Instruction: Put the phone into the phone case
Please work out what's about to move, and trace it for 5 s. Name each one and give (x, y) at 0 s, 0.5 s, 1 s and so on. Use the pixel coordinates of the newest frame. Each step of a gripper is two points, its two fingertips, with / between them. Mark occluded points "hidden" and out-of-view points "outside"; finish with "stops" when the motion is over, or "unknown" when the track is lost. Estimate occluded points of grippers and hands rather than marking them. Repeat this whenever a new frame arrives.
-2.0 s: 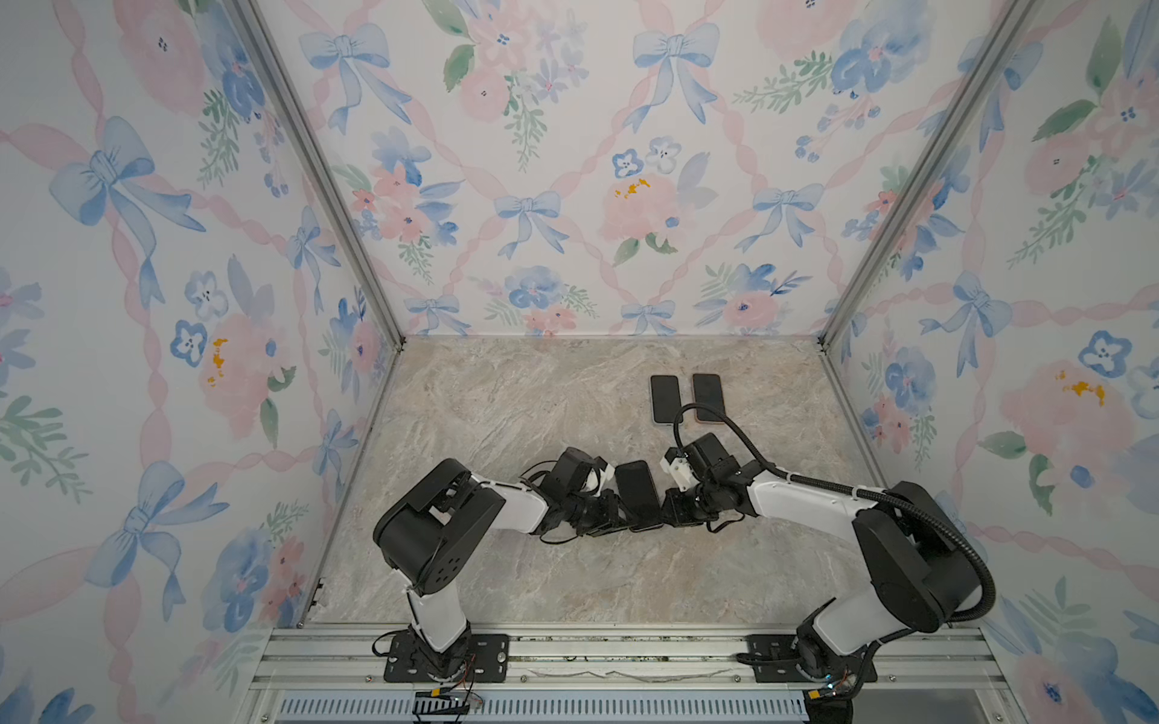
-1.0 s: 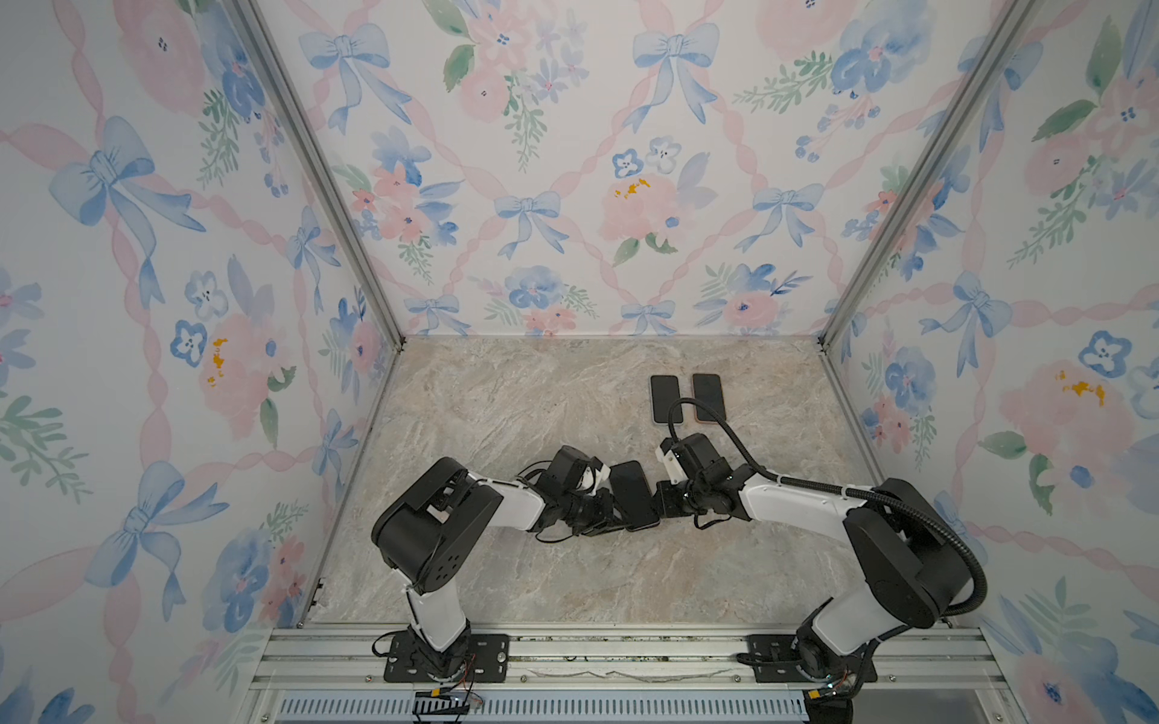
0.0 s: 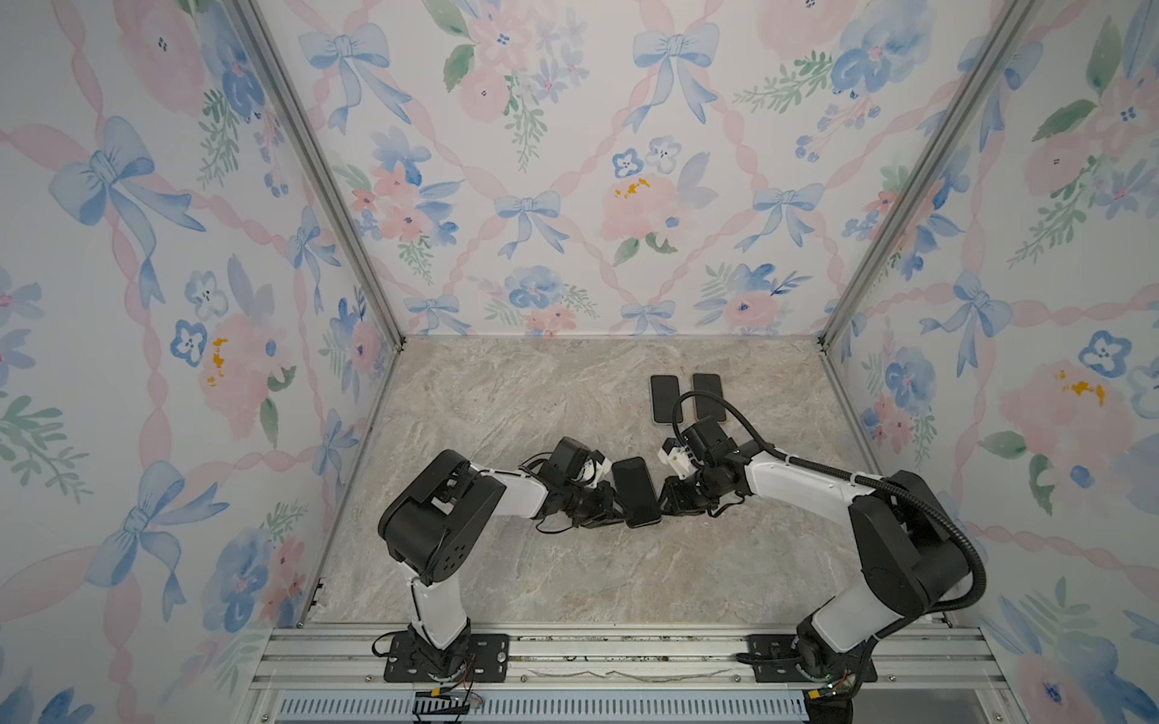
robot's left gripper: (622, 520)/(630, 516) (622, 520)/(628, 517) (622, 520)/(628, 517) (621, 519)/(628, 516) (609, 512)/(620, 508) (617, 510)/(628, 506) (620, 509)/(630, 506) (606, 505)/(619, 500) (615, 480)/(626, 476) (617, 481)/(623, 478) (607, 514)/(621, 509)
robot's right gripper: (657, 511)/(665, 511) (657, 518)/(660, 518) (658, 519)/(660, 519) (657, 519)/(659, 519) (656, 508)/(668, 506) (648, 512)/(658, 511) (650, 511)/(656, 511) (644, 488)/(657, 486) (639, 472)/(652, 472) (640, 471)/(649, 470) (645, 491)/(667, 490)

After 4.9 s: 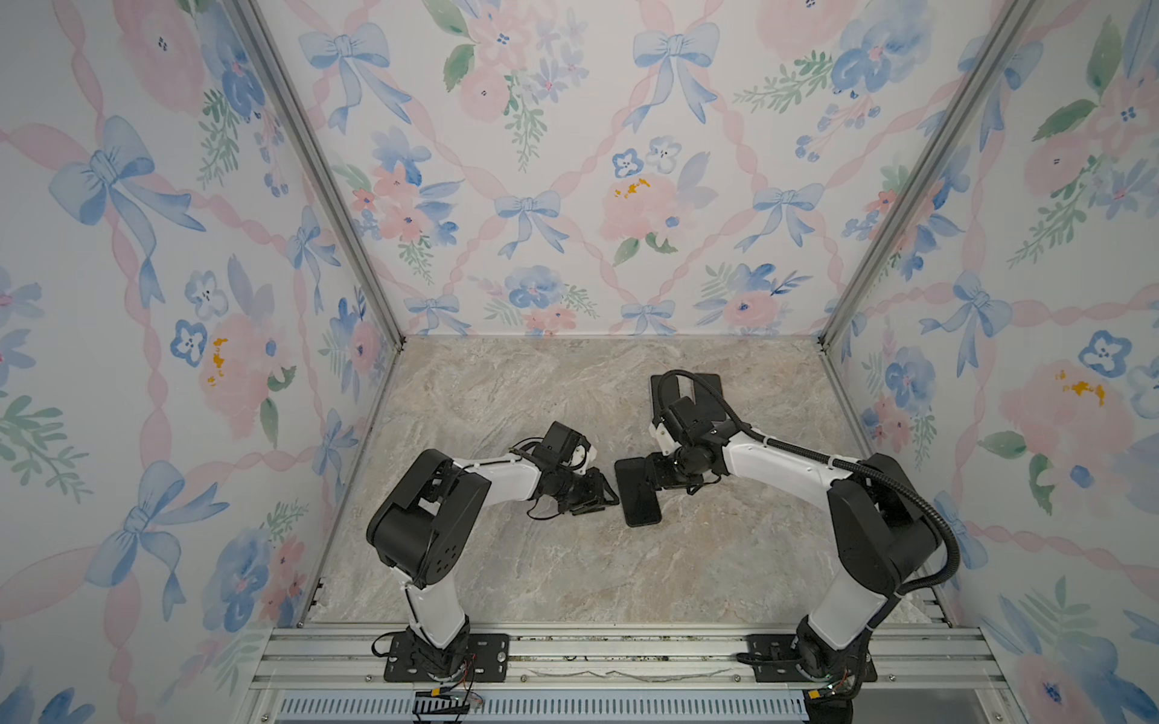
black phone in black case: (637, 491) (637, 491) (636, 491) (634, 491) (634, 491) (634, 491) (634, 489) (627, 442) (625, 411) stops
robot's left gripper: (605, 508)/(618, 503) (615, 519)/(629, 514) (623, 522)/(634, 519) (622, 523)/(627, 522) (616, 521)/(624, 520) (567, 493)/(593, 488) (557, 502)/(587, 496) (561, 482)/(589, 475) stops
robot's right gripper: (642, 483)/(662, 482) (646, 515)/(669, 514) (643, 518)/(663, 516) (645, 516)/(654, 515) (640, 521)/(660, 518) (617, 503)/(658, 495) (617, 505)/(648, 498) (609, 460)/(640, 455) (612, 414)/(641, 414) stops

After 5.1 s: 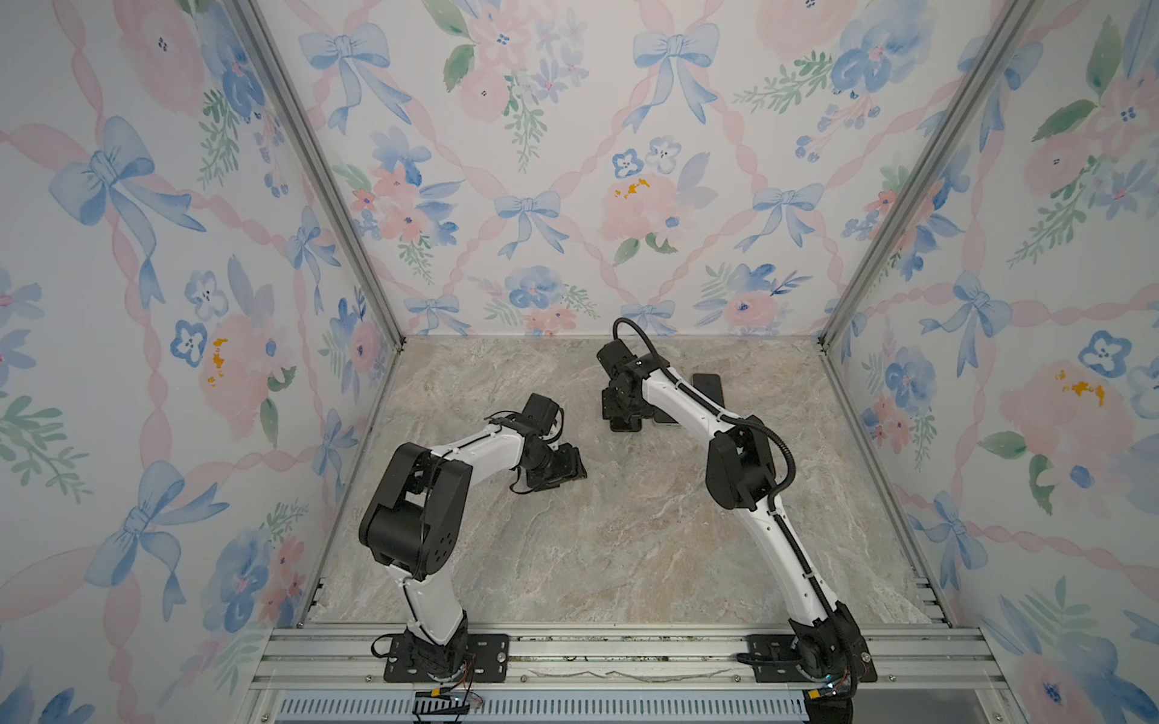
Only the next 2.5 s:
robot's left gripper: (560, 484)/(585, 476) (545, 478)/(579, 470) (489, 457)/(534, 464) (459, 446)/(501, 450) (460, 432)/(502, 437) (459, 430)/(501, 434)
robot's right gripper: (611, 412)/(639, 411) (612, 416)/(650, 410) (708, 441)/(754, 427) (747, 452)/(793, 449) (737, 440)/(779, 437) (738, 436)/(780, 434)

